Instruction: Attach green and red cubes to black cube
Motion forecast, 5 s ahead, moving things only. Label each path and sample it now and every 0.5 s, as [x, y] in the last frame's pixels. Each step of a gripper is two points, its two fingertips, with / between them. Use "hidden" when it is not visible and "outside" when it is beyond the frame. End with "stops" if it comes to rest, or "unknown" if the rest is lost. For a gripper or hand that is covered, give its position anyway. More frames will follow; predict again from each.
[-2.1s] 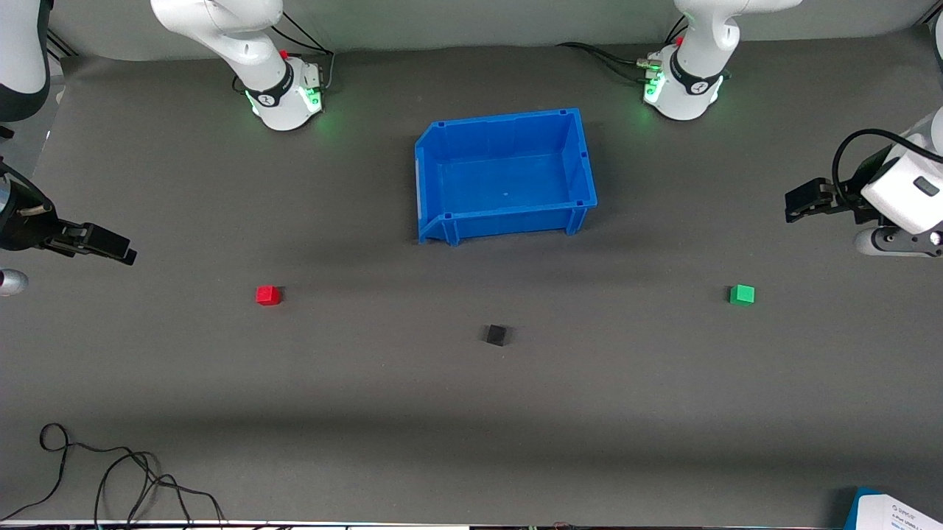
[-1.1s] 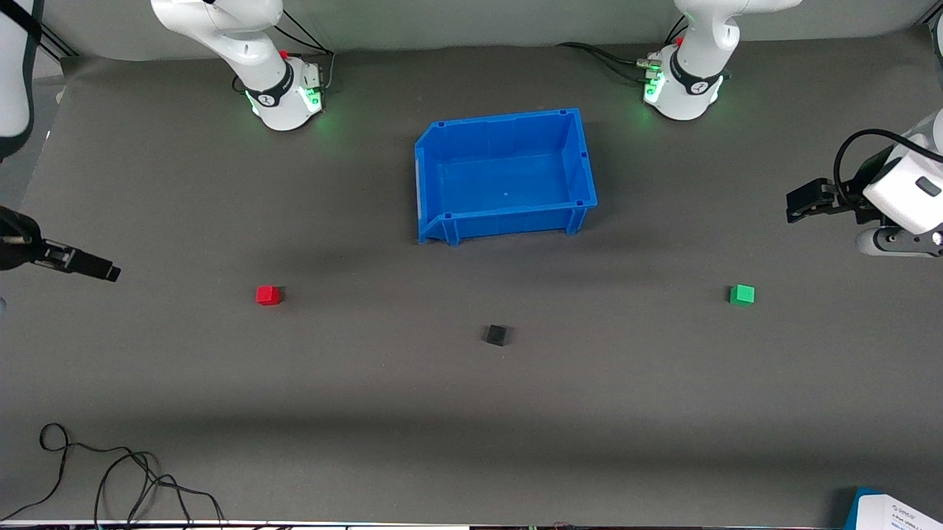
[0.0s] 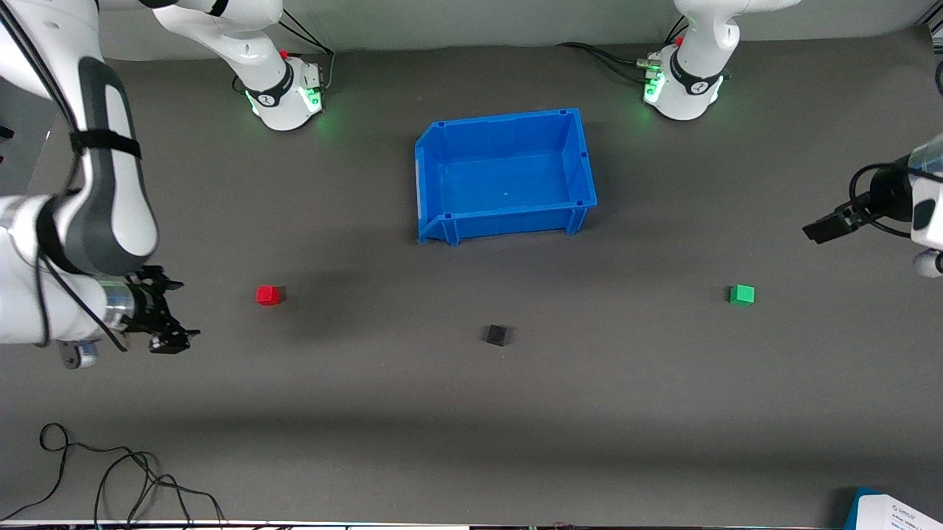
red cube: [268, 296] [268, 296] [268, 296] [268, 296] [268, 296] [270, 297] [293, 307] [339, 321] [396, 343] [445, 348] [470, 336]
green cube: [743, 294] [743, 294] [743, 294] [743, 294] [743, 294] [743, 294] [743, 295] [743, 299] [762, 304] [751, 313] [700, 329]
robot's left gripper: [810, 233]/[860, 203] [833, 268]/[857, 221] [824, 300]/[826, 254] [780, 314]/[780, 273] [759, 322]/[759, 283] [749, 320]/[750, 283] [746, 316]/[748, 284] [746, 309]/[747, 294] [765, 312]/[765, 296] [761, 326]/[761, 309] [706, 337]/[706, 319]
robot's right gripper: [182, 288]/[197, 332] [221, 285]/[229, 325] [250, 278]/[254, 315] [256, 278]/[261, 314] [261, 282]/[265, 311] [269, 291]/[271, 306] [290, 300]/[292, 317] [333, 315]/[334, 333] [403, 336]/[401, 354] [451, 344]/[448, 361] [472, 327]/[470, 343]

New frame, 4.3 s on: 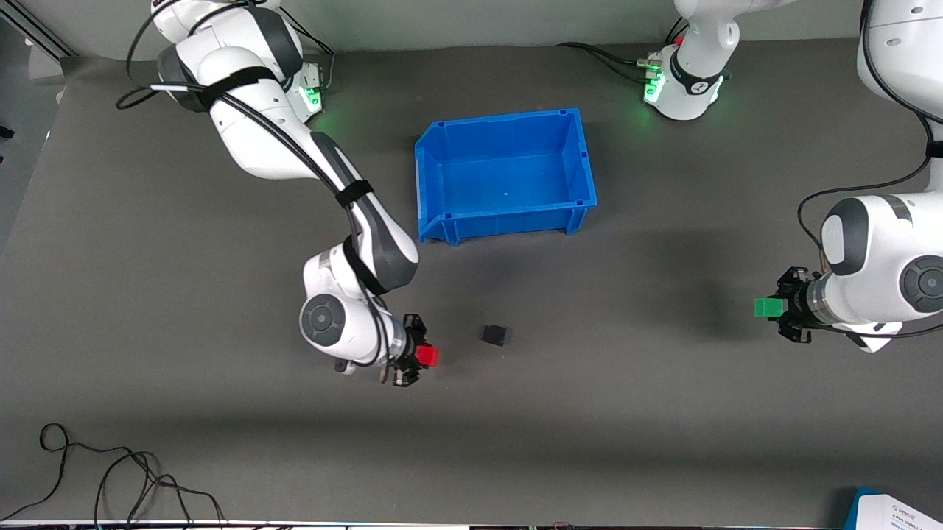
red cube: [426, 356] [467, 339] [475, 333] [476, 337] [478, 339] [481, 339] [485, 337] stops
green cube: [769, 308] [724, 321] [668, 337] [611, 337] [567, 335] [545, 331] [536, 332] [530, 333] [525, 335] stops
robot's left gripper: [773, 318]/[773, 301] [728, 332]/[728, 314] [672, 351]/[671, 333] [609, 352]/[609, 335] [571, 344]/[572, 329] [549, 343]/[551, 328] [543, 346]/[545, 331] [541, 350]/[543, 335] [535, 351]/[538, 336] [526, 348]/[529, 333] [529, 365]/[537, 328]
robot's right gripper: [428, 348]/[425, 365] [467, 330]/[465, 346] [473, 326]/[471, 342] [476, 330]/[474, 346] [478, 333]/[475, 349] [481, 332]/[478, 349] [486, 329]/[483, 345] [485, 329]/[482, 345] [485, 329]/[483, 345] [488, 321]/[485, 345] [479, 319]/[474, 358]

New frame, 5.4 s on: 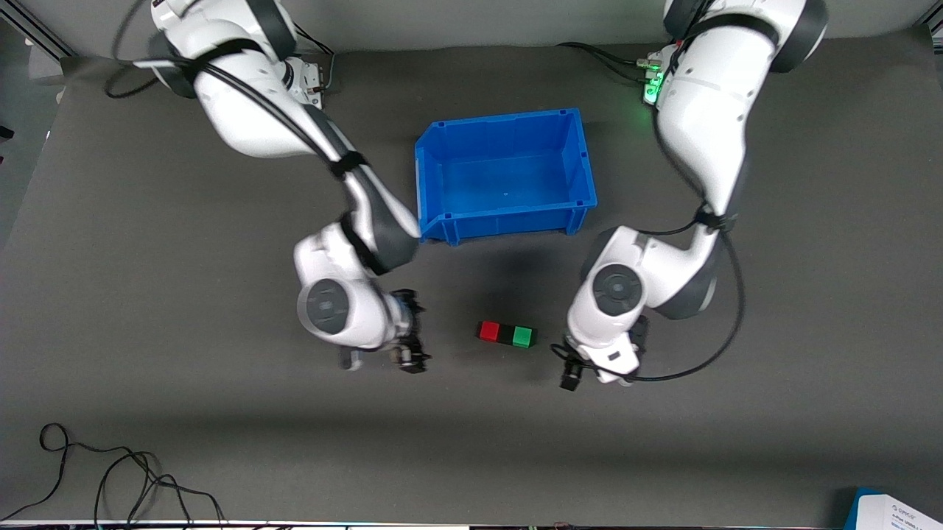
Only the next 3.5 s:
robot's left gripper: [568, 379]/[578, 339] [658, 359]/[679, 316] [776, 298]/[811, 255] [885, 229]/[937, 193] [818, 231]/[876, 206] [824, 223]/[891, 217] [815, 216]/[884, 215] [812, 213]/[881, 213]
robot's right gripper: [419, 313]/[425, 356] [339, 296]/[356, 337] [271, 266]/[300, 302] [224, 241]/[260, 270] [189, 233]/[232, 251] [170, 230]/[216, 244] [127, 229]/[175, 238] [107, 218]/[159, 226]

